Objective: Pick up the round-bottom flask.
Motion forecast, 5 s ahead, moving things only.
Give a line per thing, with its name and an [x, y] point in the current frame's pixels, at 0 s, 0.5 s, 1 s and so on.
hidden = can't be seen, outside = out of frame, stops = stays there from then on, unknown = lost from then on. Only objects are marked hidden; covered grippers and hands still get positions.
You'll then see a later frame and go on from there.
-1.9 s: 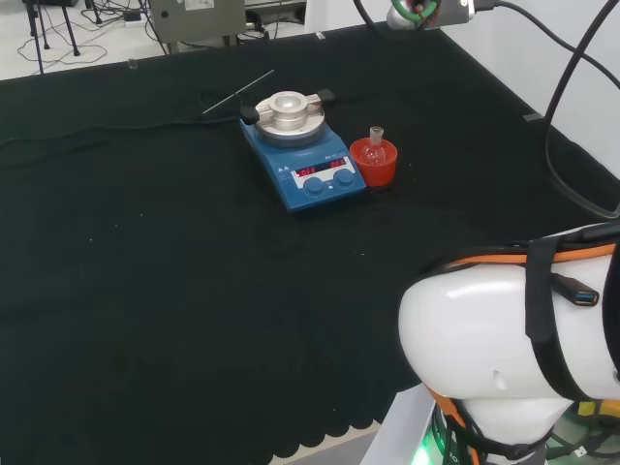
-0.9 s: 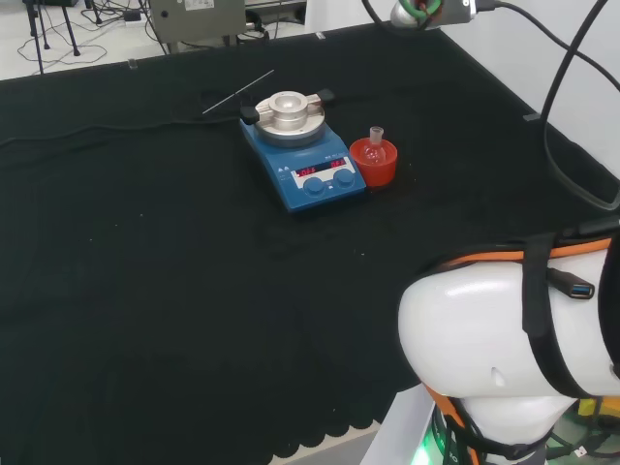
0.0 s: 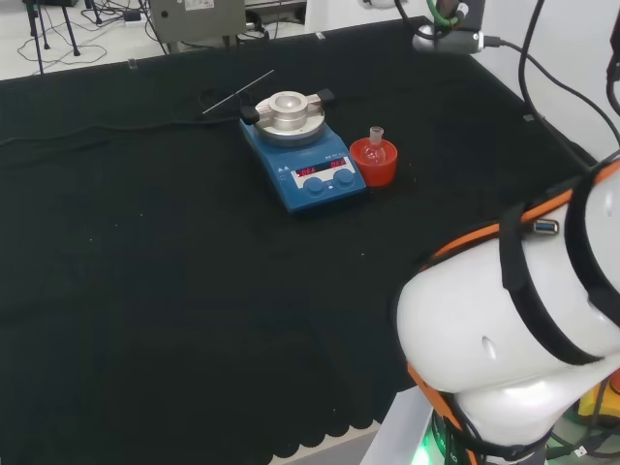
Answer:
robot's hand: outside [393, 4] [392, 36] [391, 50] [384, 79] [380, 98] [382, 108] [382, 118] [383, 122] [379, 132] [381, 128]

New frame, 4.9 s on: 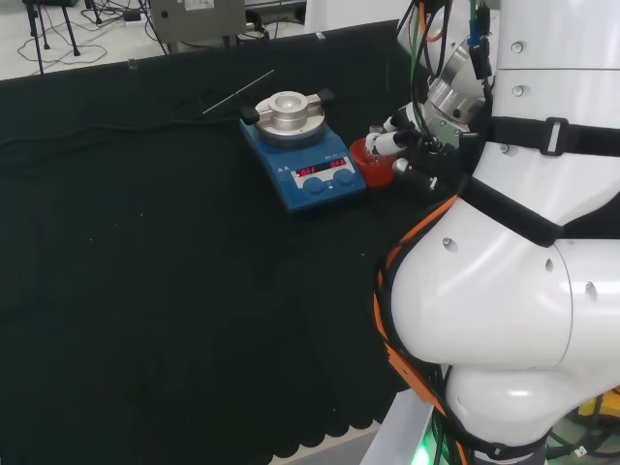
robot's hand: [381, 129] [379, 128] [377, 128] [376, 129] [376, 129] [377, 131] [379, 122] [369, 127] [362, 127] [361, 128] [359, 132]

